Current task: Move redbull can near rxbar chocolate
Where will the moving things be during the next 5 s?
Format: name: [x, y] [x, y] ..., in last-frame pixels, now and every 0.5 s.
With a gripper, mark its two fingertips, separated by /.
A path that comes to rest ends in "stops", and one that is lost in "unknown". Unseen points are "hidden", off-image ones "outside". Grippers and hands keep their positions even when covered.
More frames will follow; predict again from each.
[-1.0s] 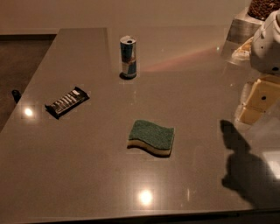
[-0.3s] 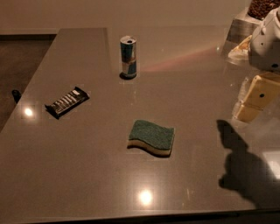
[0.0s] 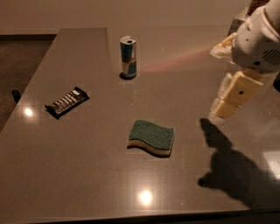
robot gripper: [214, 120]/[211, 53] [188, 113]/[196, 49] [163, 103]/[185, 50] [150, 91]/[181, 49] [140, 81]/[178, 45] [138, 77]/[176, 44] [130, 74]/[169, 41] [117, 69]/[157, 38] [100, 63]/[142, 35] [96, 57]/[137, 32] [97, 54]/[136, 32]

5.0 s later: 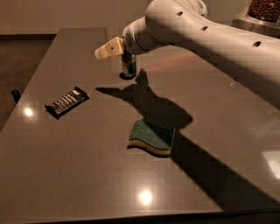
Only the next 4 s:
blue and silver Red Bull can: [129, 57] [127, 58] [125, 59] [119, 61] [105, 64] [87, 68] [83, 70] [86, 71] [87, 73]
robot gripper: [97, 54]/[136, 32] [103, 51]/[131, 35] [109, 48]/[126, 39] [107, 48]/[117, 42] [92, 53]/[102, 45] [72, 58]/[83, 50] [67, 61]/[79, 53] [71, 62]/[82, 53] [73, 64]/[84, 56]

